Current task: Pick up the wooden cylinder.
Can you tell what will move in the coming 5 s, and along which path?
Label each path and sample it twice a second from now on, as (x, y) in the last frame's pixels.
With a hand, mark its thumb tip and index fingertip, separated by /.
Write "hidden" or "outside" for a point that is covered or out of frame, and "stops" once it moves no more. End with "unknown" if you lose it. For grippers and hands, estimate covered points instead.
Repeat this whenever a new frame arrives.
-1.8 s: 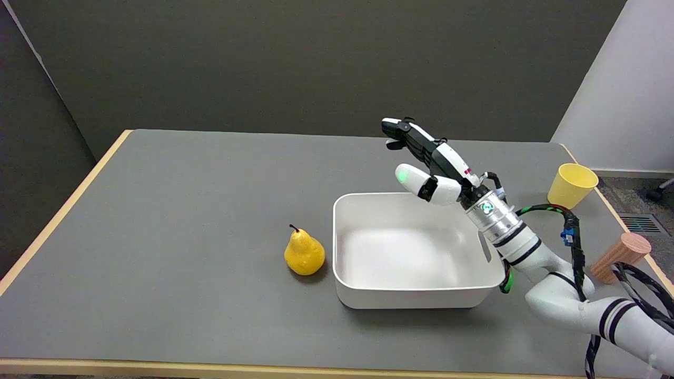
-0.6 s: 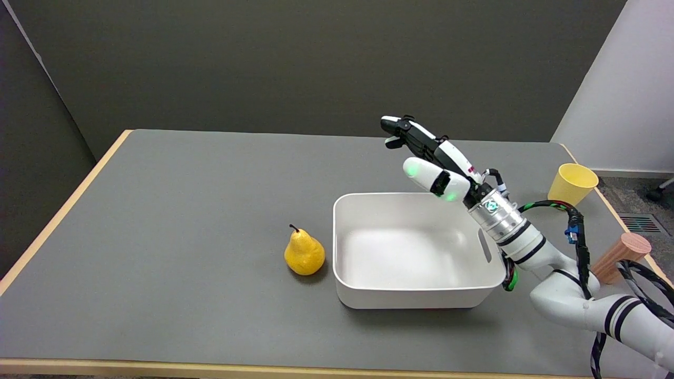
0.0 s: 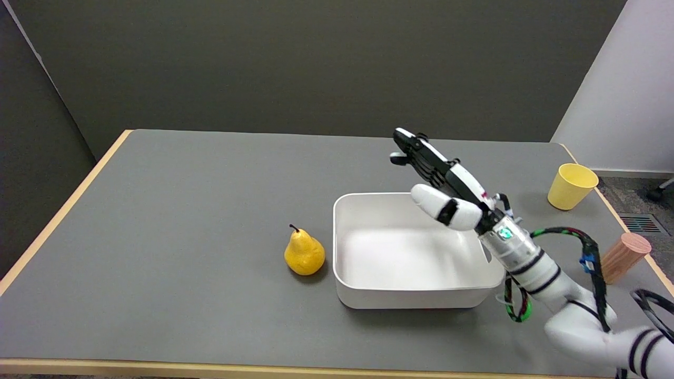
white and black robot hand: (414, 191)/(396, 132) (464, 204)/(449, 135) (531, 199)/(538, 137) (597, 193)/(628, 140) (630, 190)/(669, 143) (639, 194)/(673, 153) (648, 203)/(673, 168) (670, 211)/(673, 184) (668, 214)/(673, 194) (657, 217)/(669, 201) (646, 222)/(662, 207)

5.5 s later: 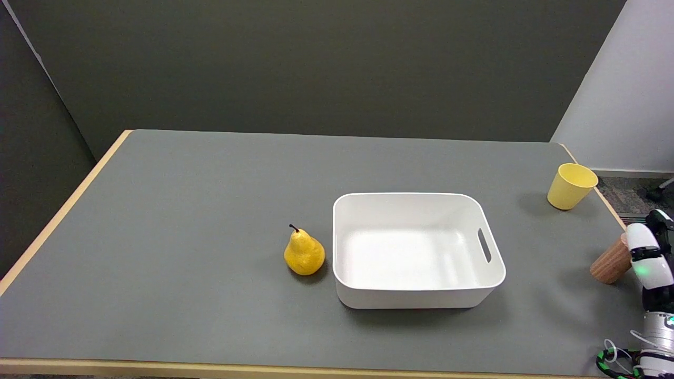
white and black robot hand: (634, 226)/(656, 213) (623, 224)/(647, 209) (613, 228)/(643, 209) (604, 239)/(641, 210) (603, 240)/(627, 213) (603, 240)/(615, 224) (595, 252)/(607, 235) (591, 254)/(603, 234) (592, 246)/(601, 228) (594, 237)/(600, 222) (594, 235)/(600, 222)

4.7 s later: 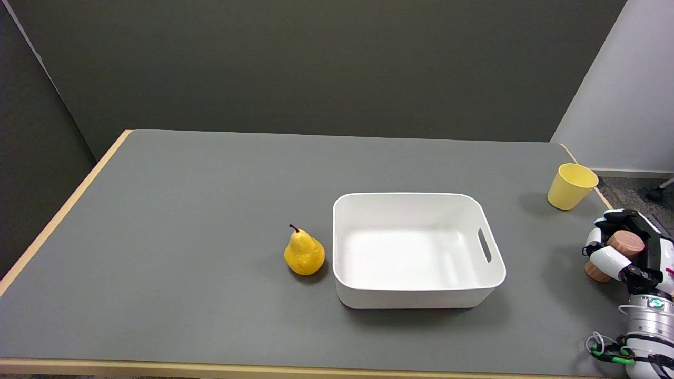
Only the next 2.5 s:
wooden cylinder: (614, 256) (614, 257) (614, 259) (614, 257) (612, 252) (609, 233)
white and black robot hand: (594, 234)/(599, 220) (593, 236)/(600, 224) (593, 238)/(601, 228) (593, 236)/(600, 227) (590, 231)/(598, 221) (586, 212)/(594, 200)

